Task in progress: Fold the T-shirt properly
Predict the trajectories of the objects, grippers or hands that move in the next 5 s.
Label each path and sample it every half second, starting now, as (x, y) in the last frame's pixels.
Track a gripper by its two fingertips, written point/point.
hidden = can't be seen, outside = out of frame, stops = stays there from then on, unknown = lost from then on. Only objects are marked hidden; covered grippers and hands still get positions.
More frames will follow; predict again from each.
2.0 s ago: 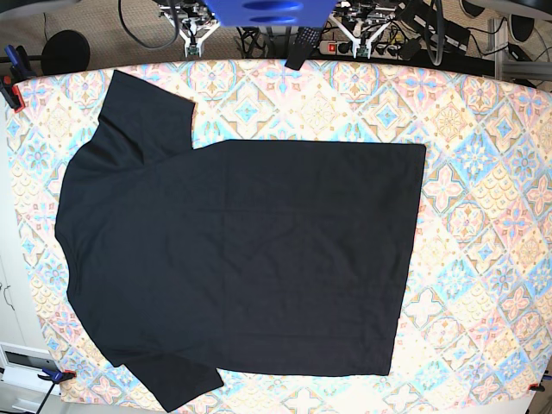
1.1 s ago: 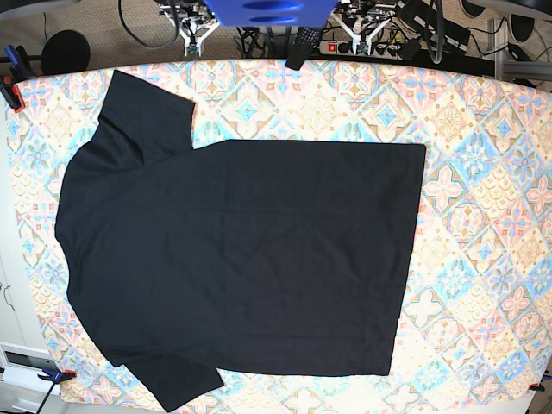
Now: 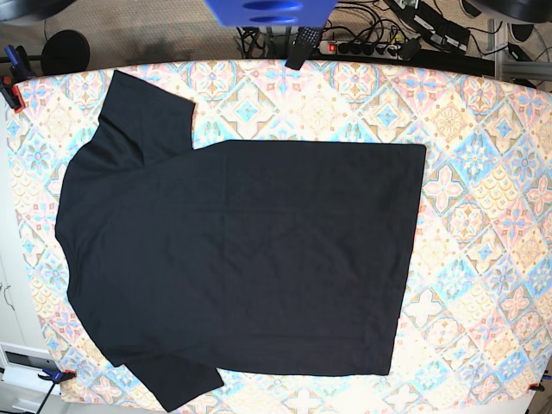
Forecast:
robot's left gripper: outside (406, 18)/(404, 18) (428, 105)/(414, 107) (411, 139)/(398, 152) (406, 138)/(396, 153) (391, 156)/(391, 157) (392, 146)/(391, 146) (398, 144)/(398, 145) stops
robot's right gripper: outside outside (96, 45)/(95, 45) (96, 54)/(95, 54) (96, 53)/(95, 53) (101, 69)/(99, 68) (96, 100)/(82, 93) (115, 92)/(103, 83) (126, 92)/(114, 84) (136, 94)/(122, 87) (165, 87)/(155, 83)

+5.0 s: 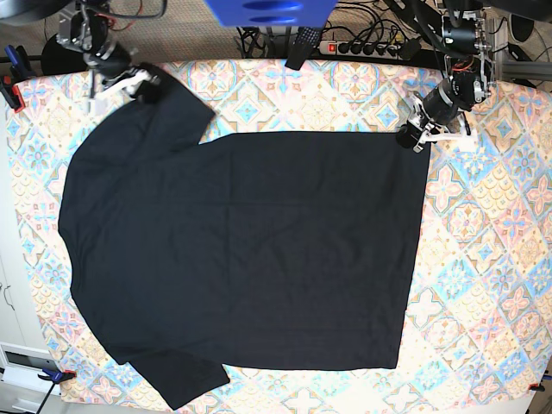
black T-shirt: (235, 241) (238, 223) (234, 198) (231, 211) (228, 234) (230, 239) stops
robot's left gripper: (398, 143)/(398, 144) (405, 114)/(404, 115) (404, 89)/(404, 90) (413, 142)/(413, 143) (405, 202)/(405, 203) (392, 220)/(391, 221) (390, 216)/(389, 217) (409, 187)/(397, 210) (398, 142)/(388, 165) (405, 160)/(401, 185) (387, 182)/(387, 183)
robot's right gripper: (165, 87)/(155, 83) (135, 59)/(134, 59) (126, 28)/(125, 28) (104, 86)/(103, 85) (102, 165)/(101, 165) (110, 199)/(109, 199) (133, 222)/(124, 220) (97, 165)/(87, 163) (96, 139)/(86, 137) (97, 138)/(87, 136) (83, 121)/(72, 117)

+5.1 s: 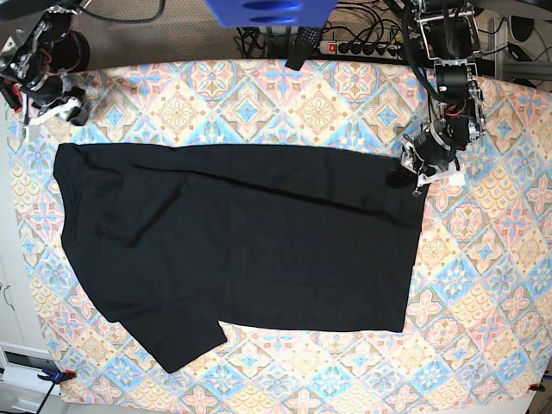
black T-shirt: (231, 241) (231, 241) (231, 241) (252, 208) (254, 198) (254, 198) (254, 198) (251, 190) (247, 173) stops
robot's left gripper: (387, 181)/(387, 181) (387, 176)/(387, 177) (387, 174)/(387, 175) (408, 137)/(408, 138) (408, 120)/(408, 120) (409, 120)/(409, 121) (409, 120)/(409, 121) (408, 119)/(407, 119) (406, 96)/(406, 97) (404, 89)/(400, 102) (449, 101)/(441, 118)
robot's right gripper: (88, 114)/(77, 108) (105, 139)/(95, 131) (111, 154)/(100, 143) (102, 120)/(97, 117) (88, 87)/(83, 85) (96, 104)/(83, 98) (102, 116)/(90, 108) (101, 112)/(99, 110) (94, 77)/(92, 76) (87, 68)/(75, 63) (57, 87)/(41, 81)

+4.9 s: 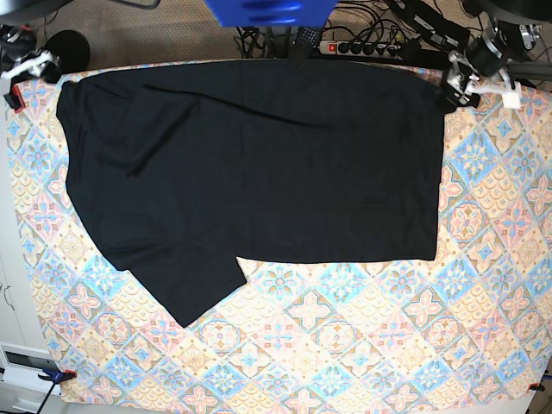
black T-shirt: (248, 170) (248, 170) (248, 170) (247, 170) (245, 169) (243, 168) (241, 166) (240, 163) stops
robot's left gripper: (439, 87)/(431, 105) (473, 160)/(460, 176) (466, 209)/(452, 227) (443, 224)/(426, 240) (390, 236)/(386, 239) (387, 217)/(386, 218) (400, 201)/(398, 201) (400, 192)/(398, 193) (414, 189)/(413, 190) stops
robot's right gripper: (64, 70)/(49, 64) (63, 137)/(42, 137) (86, 179)/(63, 184) (87, 188)/(65, 193) (86, 187)/(64, 192) (91, 199)/(70, 204) (123, 215)/(99, 223) (128, 244)/(105, 250) (117, 237)/(94, 238) (115, 227)/(92, 228) (109, 215)/(93, 219)

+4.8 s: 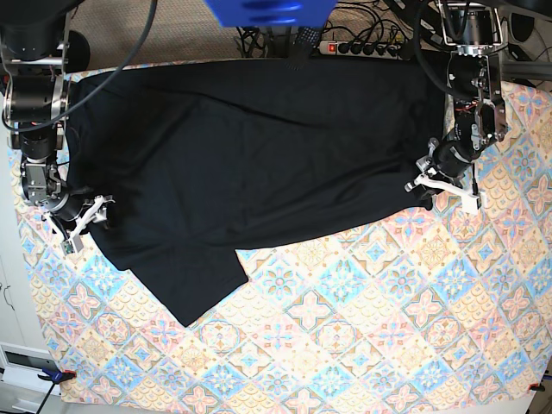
black T-shirt: (241, 160) (241, 160) (233, 149) (225, 139) (221, 132) (220, 129) (220, 126) stops
robot's left gripper: (414, 190)/(413, 191) (414, 190)/(413, 191) (413, 189)/(412, 190) (419, 175)/(417, 176) (420, 154)/(418, 155) (405, 134)/(403, 135) (407, 126)/(387, 134) (407, 127)/(387, 136) (406, 135)/(384, 143) (398, 137)/(377, 145) (398, 137)/(377, 145)
robot's right gripper: (113, 215)/(90, 220) (102, 217)/(100, 218) (93, 214)/(91, 214) (71, 192)/(69, 192) (54, 165)/(53, 166) (57, 150)/(55, 150) (44, 156)/(32, 159) (104, 210)/(92, 216) (141, 206)/(126, 217) (140, 204)/(125, 212) (132, 205)/(117, 212)

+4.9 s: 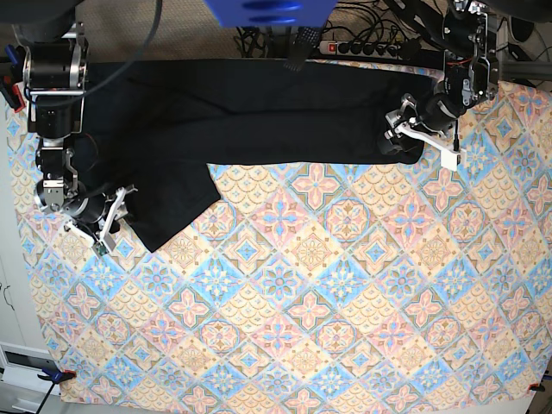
black T-shirt: (220, 124) (220, 123) (219, 122) (225, 115) (231, 112) (231, 112) (231, 112) (231, 112) (227, 112) (239, 114) (270, 118)
robot's left gripper: (398, 137)/(377, 145) (398, 137)/(378, 146) (398, 138)/(377, 146) (398, 140)/(378, 148) (398, 139)/(378, 148) (416, 138)/(396, 148) (430, 119)/(408, 126) (426, 116)/(404, 120) (401, 110)/(382, 112) (407, 125)/(405, 126) (482, 141)/(480, 141)
robot's right gripper: (132, 210)/(117, 217) (143, 195)/(133, 201) (110, 189)/(109, 190) (90, 129)/(89, 130) (88, 92)/(81, 99) (81, 114)/(65, 122) (128, 120)/(113, 130) (130, 128)/(115, 138) stops

